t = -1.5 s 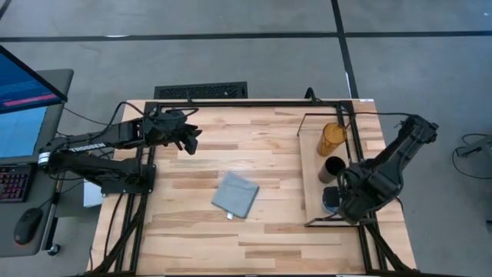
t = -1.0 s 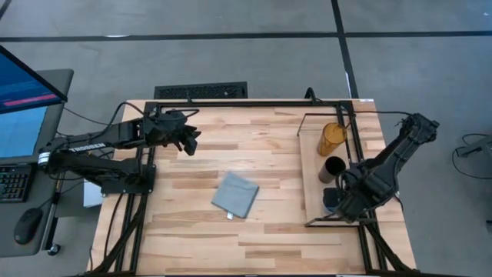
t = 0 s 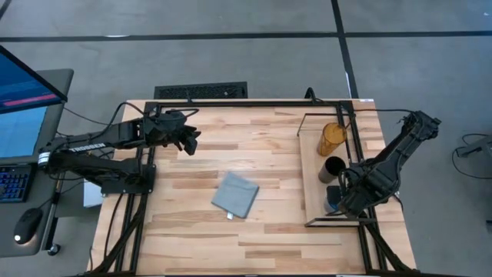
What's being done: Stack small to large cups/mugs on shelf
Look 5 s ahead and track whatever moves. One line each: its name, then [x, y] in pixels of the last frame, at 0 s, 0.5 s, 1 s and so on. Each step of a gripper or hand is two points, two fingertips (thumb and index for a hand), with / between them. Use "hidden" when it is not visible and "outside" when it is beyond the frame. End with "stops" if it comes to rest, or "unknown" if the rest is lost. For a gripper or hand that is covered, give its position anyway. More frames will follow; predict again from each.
robot's left gripper: [197, 128]/[200, 132] [197, 128]/[200, 132] [197, 128]/[200, 132] [197, 128]/[200, 132] [197, 129]/[201, 133] [198, 127]/[201, 130] [202, 120]/[205, 124] [198, 116]/[200, 122] [198, 117]/[200, 123] [198, 118]/[200, 124] [195, 116]/[198, 122]
robot's right gripper: [347, 200]/[350, 200] [347, 202]/[350, 202] [348, 204]/[351, 204] [348, 204]/[354, 204] [346, 204]/[358, 203] [337, 186]/[347, 184] [334, 129]/[341, 120] [352, 129]/[351, 117] [352, 137]/[350, 124] [328, 134]/[332, 121] [295, 117]/[298, 105]

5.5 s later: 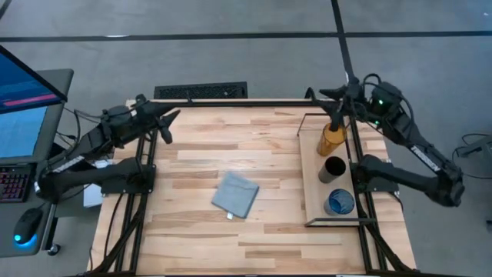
robot's left gripper: [176, 105]/[180, 110] [161, 109]/[165, 112] [164, 113]/[168, 116] [158, 111]/[162, 113] [147, 108]/[153, 109] [141, 108]/[146, 109] [144, 105]/[150, 106] [152, 112]/[157, 113] stops
robot's right gripper: [314, 100]/[319, 90] [336, 107]/[342, 99] [337, 110]/[343, 102] [342, 101]/[351, 97] [355, 96]/[366, 94] [369, 95]/[379, 97] [366, 94]/[377, 95] [365, 96]/[376, 97] [362, 107]/[373, 109] [373, 110]/[383, 114] [367, 111]/[378, 114]

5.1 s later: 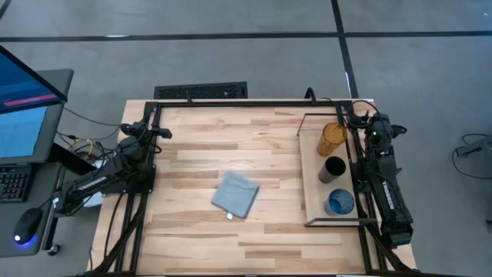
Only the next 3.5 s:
human hand: outside outside outside outside outside [0, 251]/[3, 240] [11, 233]/[23, 217] [10, 233]/[21, 219]

